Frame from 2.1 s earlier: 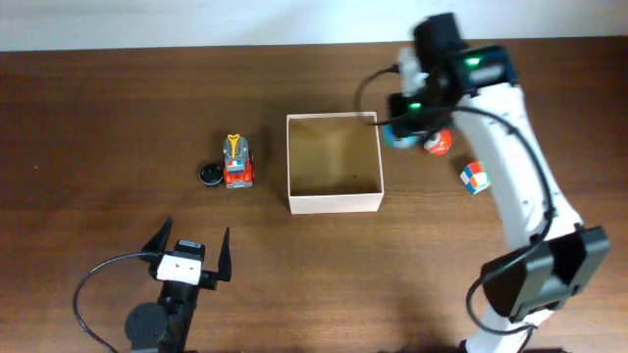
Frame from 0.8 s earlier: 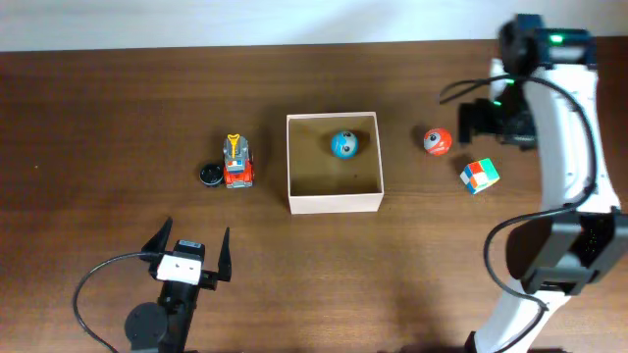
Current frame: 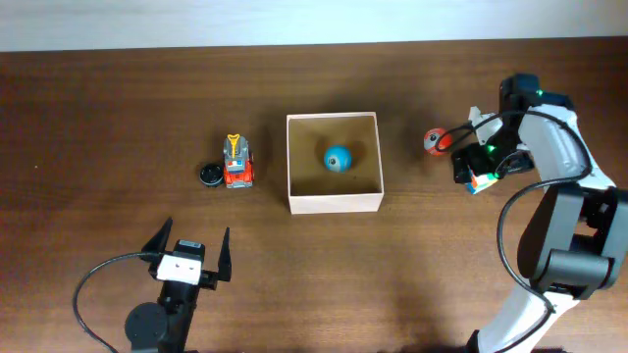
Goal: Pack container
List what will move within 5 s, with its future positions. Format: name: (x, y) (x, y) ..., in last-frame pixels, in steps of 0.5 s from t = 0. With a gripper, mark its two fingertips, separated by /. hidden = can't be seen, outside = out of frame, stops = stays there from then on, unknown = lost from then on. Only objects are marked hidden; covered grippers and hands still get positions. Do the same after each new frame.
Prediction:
blue ball: (338, 158) (341, 147) (338, 157) (339, 153) (338, 152) (323, 156) (306, 166) (305, 186) (307, 181) (313, 163) (314, 164)
multicoloured puzzle cube: (479, 176) (479, 176) (479, 176) (479, 169) (421, 146) (353, 169) (356, 185) stops
robot's right gripper: (457, 180)/(499, 172) (458, 179)/(498, 168) (463, 180)/(491, 172) (469, 177)/(489, 173) (411, 122)/(431, 112) (325, 146)/(347, 129) (398, 112)/(446, 105) (409, 125)/(452, 129) (422, 132)/(451, 137) (421, 130)/(452, 136) (426, 141)/(443, 144)

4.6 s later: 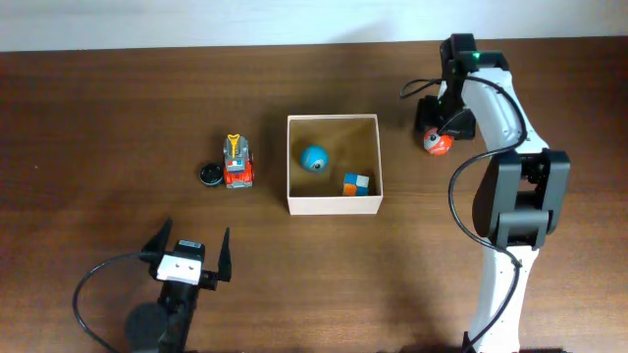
blue ball: (314, 159) (314, 165) (309, 171) (312, 161) stops
red ball: (438, 141) (437, 141) (415, 120) (341, 148) (346, 150) (351, 149) (355, 147) stops
robot's left gripper: (174, 218)/(226, 228) (174, 218)/(226, 228) (174, 218)/(226, 228) (174, 218)/(226, 228) (174, 218)/(226, 228) (174, 218)/(226, 228) (174, 218)/(226, 228) (174, 217)/(226, 228) (183, 209)/(235, 225) (192, 140)/(241, 157) (213, 129)/(258, 134)
robot's right gripper: (421, 132)/(451, 138) (427, 142)/(443, 145) (409, 114)/(428, 115) (328, 138)/(365, 129) (414, 110)/(462, 114) (469, 110)/(515, 126) stops

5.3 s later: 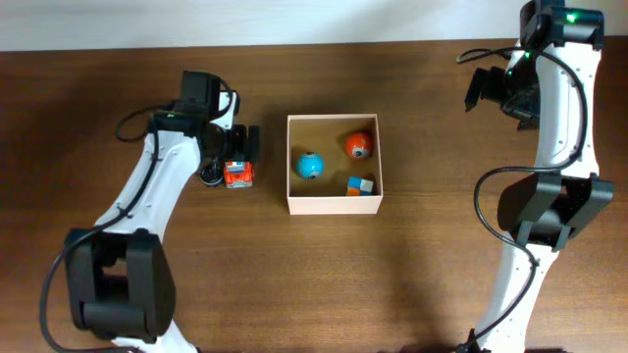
red and grey toy truck: (237, 162) (237, 162) (235, 162) (234, 149) (276, 154) (319, 161) (322, 158) (324, 166) (335, 171) stops
robot's left gripper: (214, 148)/(257, 148) (212, 160)/(254, 158) (222, 161)/(246, 160) (224, 150)/(241, 149) (265, 123)/(283, 126) (309, 147)/(326, 154) (313, 147)/(329, 153) (306, 146)/(336, 158) (230, 133)/(280, 134) (174, 159)/(220, 146) (188, 190)/(230, 176)

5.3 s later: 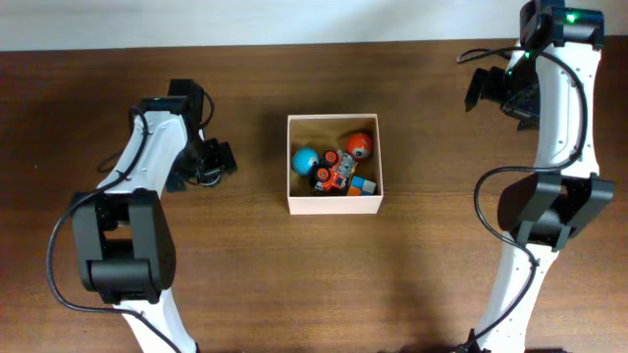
small black disc: (208, 175) (208, 175) (208, 175) (208, 175) (208, 175) (216, 159) (256, 144) (310, 144) (316, 149) (312, 165) (307, 180)
robot's left gripper: (189, 188)/(229, 174) (191, 181)/(231, 168) (196, 182)/(229, 172) (198, 180)/(223, 173) (200, 180)/(221, 173) (197, 172)/(219, 166) (249, 136)/(273, 136) (307, 142)/(331, 147) (308, 145)/(332, 150) (296, 152)/(339, 162) (217, 130)/(270, 133)

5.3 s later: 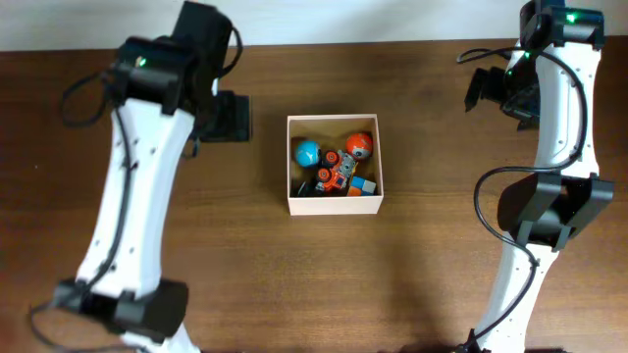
robot's left gripper: (176, 134)/(235, 132) (161, 190)/(220, 179) (172, 224)/(226, 212) (176, 225)/(228, 213) (176, 224)/(228, 213) (173, 166)/(226, 165) (155, 193)/(211, 198) (168, 208)/(223, 218) (174, 218)/(226, 228) stops

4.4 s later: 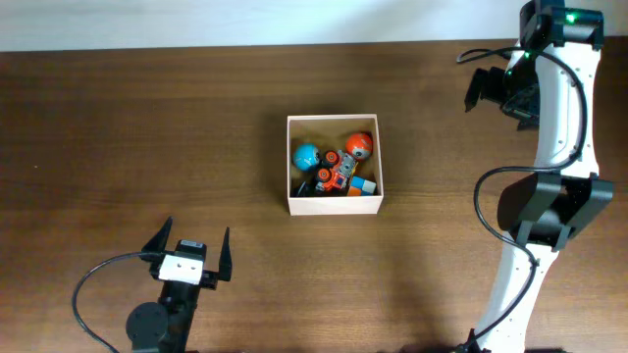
robot's right gripper: (467, 110)/(513, 127) (467, 110)/(513, 127) (467, 110)/(513, 127) (465, 93)/(509, 109) (430, 48)/(480, 52) (460, 100)/(518, 102) (454, 183)/(509, 182) (448, 204)/(500, 202) (443, 212)/(494, 210) (439, 217)/(489, 214) (439, 217)/(489, 214)

